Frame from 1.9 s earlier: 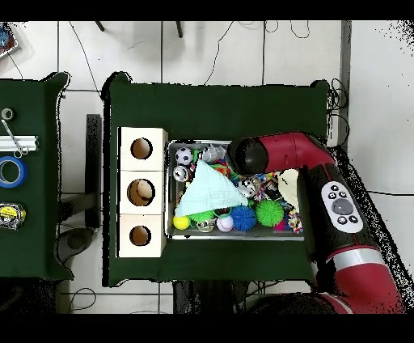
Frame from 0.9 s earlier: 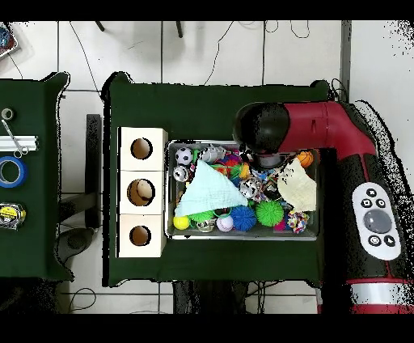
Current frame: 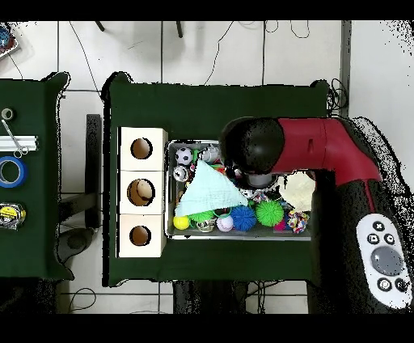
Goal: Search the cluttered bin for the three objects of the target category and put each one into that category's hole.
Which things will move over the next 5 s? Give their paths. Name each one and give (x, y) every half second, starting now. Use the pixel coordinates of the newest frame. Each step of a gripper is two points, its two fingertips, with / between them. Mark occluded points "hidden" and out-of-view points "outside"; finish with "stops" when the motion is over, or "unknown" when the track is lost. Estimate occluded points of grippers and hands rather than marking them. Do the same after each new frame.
small blue and white packet: (255, 187) hidden hidden hidden hidden (168, 194) (158, 194) hidden hidden hidden hidden
gripper: (253, 170)/(253, 170) (239, 179)/(239, 179) (219, 184)/(219, 184) (196, 190)/(196, 190) (177, 191)/(177, 191) (167, 182)/(167, 182) (156, 180)/(156, 180) (140, 186)/(140, 186) (133, 181)/(133, 181) (127, 180)/(127, 180) (115, 195)/(115, 195)

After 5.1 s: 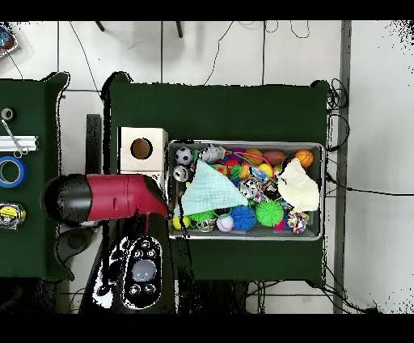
gripper: (115, 195)/(115, 195) (121, 197)/(121, 197) (141, 187)/(141, 187) (189, 175)/(189, 175) (233, 172)/(233, 172) (253, 185)/(253, 185) (238, 199)/(240, 200) (226, 202)/(238, 205) (229, 202)/(229, 202) (222, 199)/(222, 199) (214, 191)/(226, 193)

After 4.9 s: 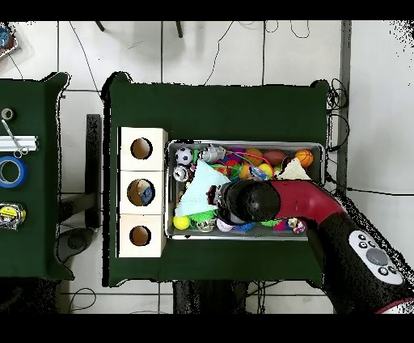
gripper: (214, 193)/(227, 195) (214, 192)/(226, 192) (216, 197)/(228, 196) (210, 209)/(222, 207) (193, 239)/(205, 234) (172, 247)/(183, 240) (173, 245)/(185, 240) (185, 245)/(197, 241) (186, 231)/(199, 228) (189, 218)/(201, 215) (193, 203)/(205, 201)

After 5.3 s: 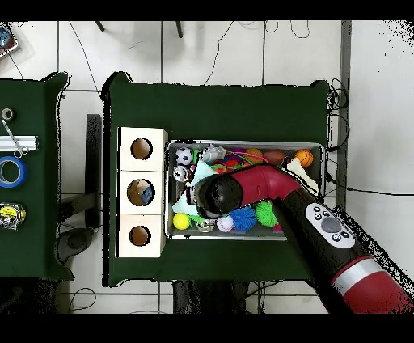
light blue cloth: (207, 193) (207, 193) (207, 193) (207, 194) (207, 195) (210, 194) (220, 191) (230, 186) (239, 175) (249, 167) (273, 173)
gripper: (194, 193)/(206, 192) (195, 191)/(207, 189) (198, 194)/(210, 192) (201, 197)/(213, 194) (205, 198)/(205, 198) (209, 197)/(209, 197) (231, 196)/(231, 196) (248, 189)/(248, 189) (254, 169)/(254, 169) (265, 162)/(265, 162) (291, 177)/(291, 177)

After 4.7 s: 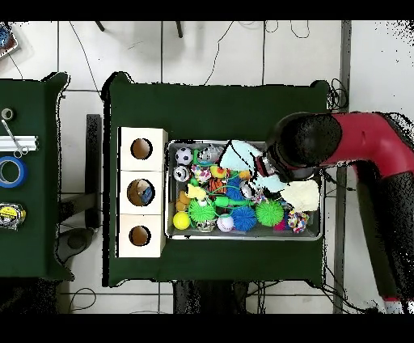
light blue cloth: (254, 164) (285, 178) (279, 195) (269, 201) (259, 204) (253, 201) (244, 202) stops
gripper: (273, 166)/(273, 166) (299, 185)/(299, 185) (294, 206)/(294, 206) (275, 221)/(275, 221) (263, 223)/(263, 223) (248, 215)/(248, 215) (237, 210)/(248, 202) (231, 201)/(243, 193) (223, 200)/(234, 192) (215, 201)/(227, 193) (208, 206)/(219, 198)

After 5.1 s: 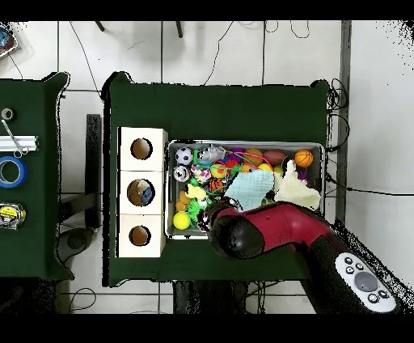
green spiky toy with eyes: (202, 210) (202, 210) (202, 210) (202, 210) (202, 210) (203, 209) (203, 209) (203, 209) (202, 209) (206, 210) (211, 212)
gripper: (208, 207)/(219, 199) (195, 217)/(205, 209) (185, 220)/(195, 213) (190, 218)/(201, 211) (193, 217)/(204, 211) (196, 215)/(206, 209) (197, 215)/(207, 209) (198, 213)/(205, 209) (202, 208)/(202, 208) (212, 213)/(212, 213) (222, 212)/(222, 212)

